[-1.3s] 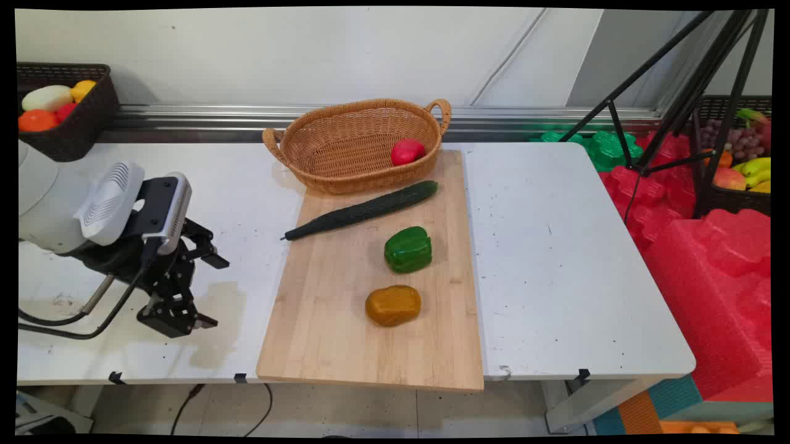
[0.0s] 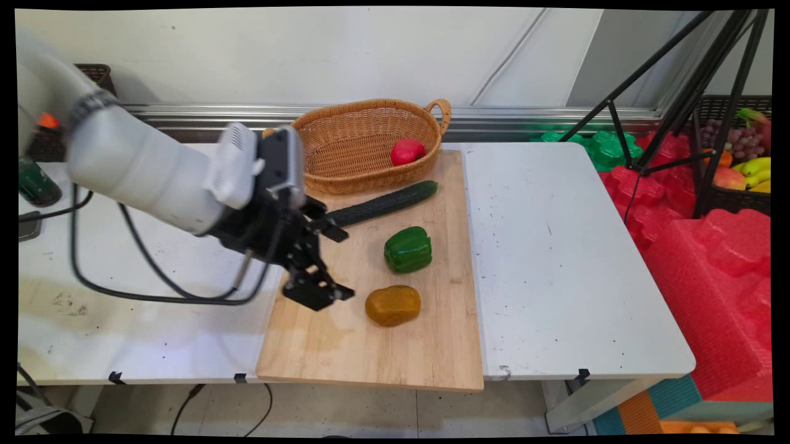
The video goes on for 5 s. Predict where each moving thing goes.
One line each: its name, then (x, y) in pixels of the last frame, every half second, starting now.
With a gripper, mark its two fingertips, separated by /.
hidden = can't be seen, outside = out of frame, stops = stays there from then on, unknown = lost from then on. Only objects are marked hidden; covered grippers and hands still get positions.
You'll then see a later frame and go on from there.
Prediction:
brown potato: (393, 305) (393, 305) (393, 305) (390, 294) (388, 284) (391, 262) (411, 180) (404, 104) (382, 73) (355, 83) (336, 107)
robot gripper: (354, 294)/(348, 237) (391, 310)/(382, 255) (401, 323)/(394, 270) (398, 313)/(390, 267) (395, 302)/(386, 263) (398, 279)/(386, 245) (419, 197)/(401, 164) (413, 116)/(398, 90) (393, 81)/(380, 63) (368, 91)/(356, 77) (349, 114)/(340, 101)

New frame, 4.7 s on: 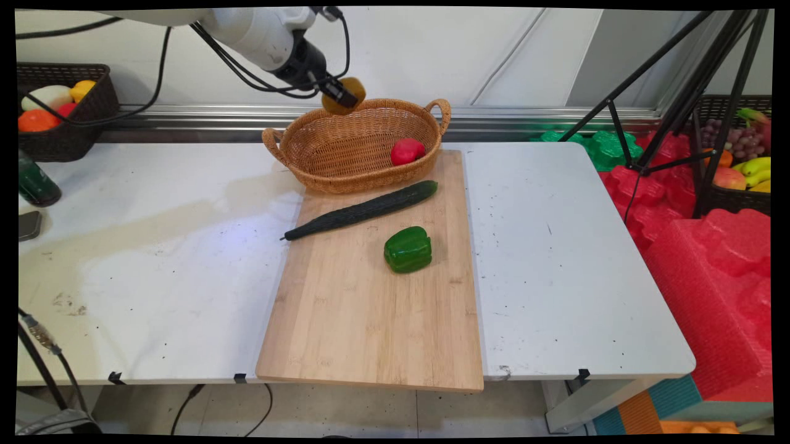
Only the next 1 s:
brown potato: (343, 96) (330, 118) (325, 142)
robot gripper: (357, 104)/(347, 90) (343, 123)/(334, 111) (339, 139)/(326, 123)

